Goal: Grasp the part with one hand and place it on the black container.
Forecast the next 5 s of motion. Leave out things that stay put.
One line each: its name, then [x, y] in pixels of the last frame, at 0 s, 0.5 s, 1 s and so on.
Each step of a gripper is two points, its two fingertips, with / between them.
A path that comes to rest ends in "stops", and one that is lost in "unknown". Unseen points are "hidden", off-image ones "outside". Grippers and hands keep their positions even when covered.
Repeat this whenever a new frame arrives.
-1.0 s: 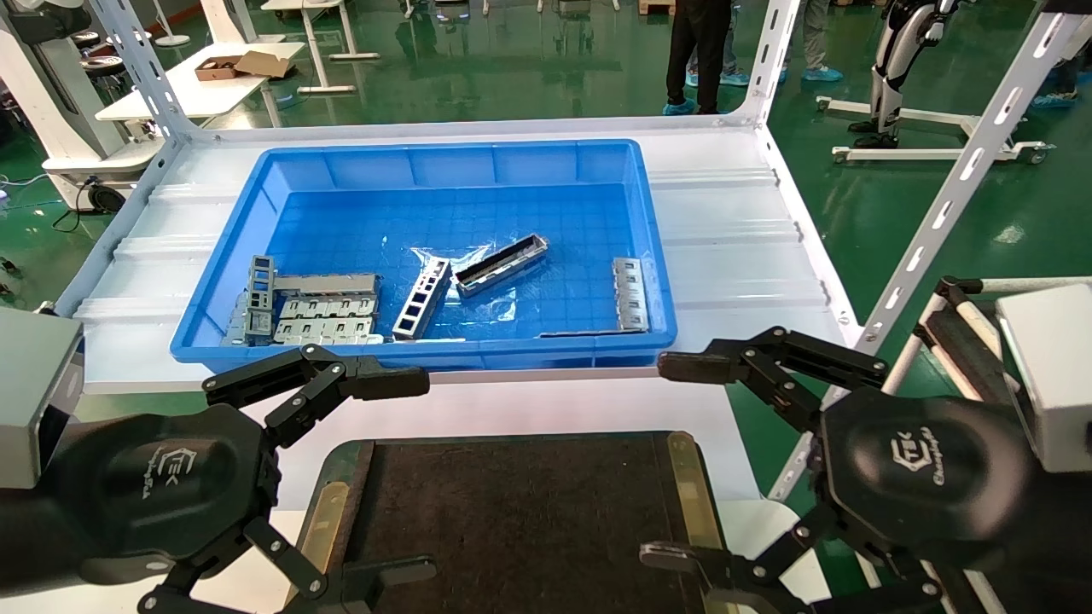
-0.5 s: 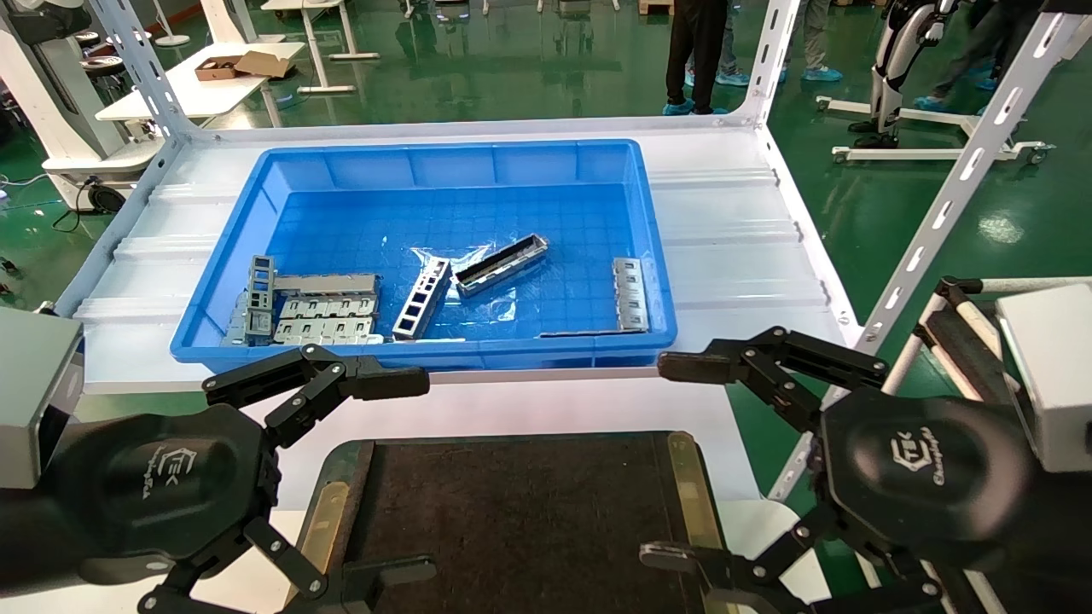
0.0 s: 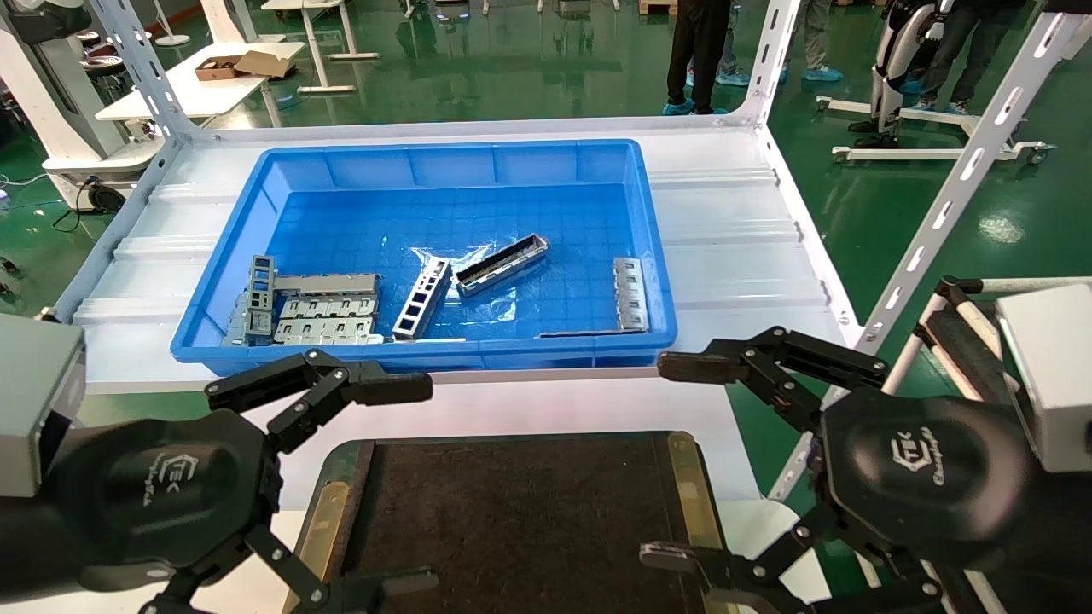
perforated metal bracket: [500, 264] [500, 264] [500, 264] [500, 264] [500, 264] [500, 264] [499, 262] [497, 259] [534, 223] [548, 321] [541, 451]
robot's left gripper: [409, 539]/[405, 392] [446, 420]/[421, 312] [507, 293]/[467, 224] [543, 261]/[501, 211] [533, 265]/[490, 221] [515, 275]/[474, 236] [505, 278]/[475, 250] [503, 261]/[488, 248] [529, 220]/[518, 208] [526, 337]/[519, 319] [520, 496]/[512, 479]
robot's right gripper: [657, 553]/[657, 361] [657, 553]/[657, 361] [657, 553]/[657, 361] [657, 553]/[657, 361] [657, 553]/[657, 361] [652, 546]/[653, 365] [635, 514]/[638, 385] [621, 469]/[623, 419] [619, 449]/[620, 437] stops

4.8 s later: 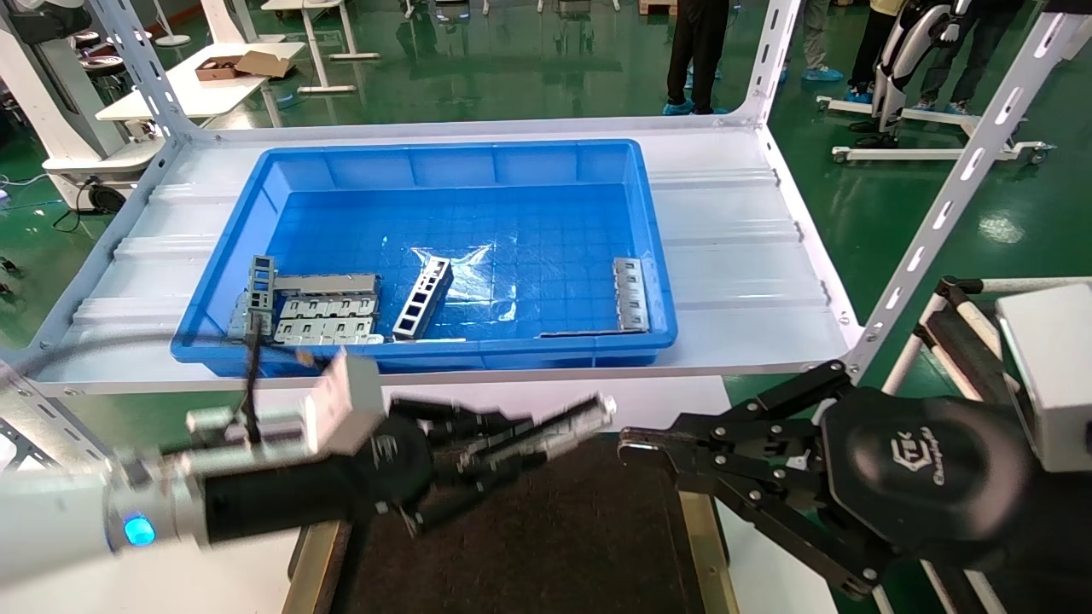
perforated metal bracket: [546, 438] [533, 471] [526, 491] [521, 486] [506, 490] [506, 489] [512, 494] [520, 498] stops
robot's left gripper: [523, 446]/[516, 428] [515, 520]/[504, 508] [525, 505]/[512, 499] [522, 499]/[509, 498] [506, 508]/[494, 508] [512, 507]/[500, 508] [516, 503]/[504, 505] [517, 502]/[504, 504] [522, 485]/[494, 483] [500, 521]/[457, 497] [470, 560]/[428, 512]
robot's right gripper: [619, 448]/[620, 439] [619, 448]/[620, 439] [619, 448]/[620, 439] [619, 448]/[620, 439] [619, 448]/[620, 439] [619, 448]/[620, 439] [619, 448]/[620, 439] [619, 451]/[620, 436] [623, 477]/[625, 412] [639, 523]/[642, 379] [654, 549]/[655, 363]

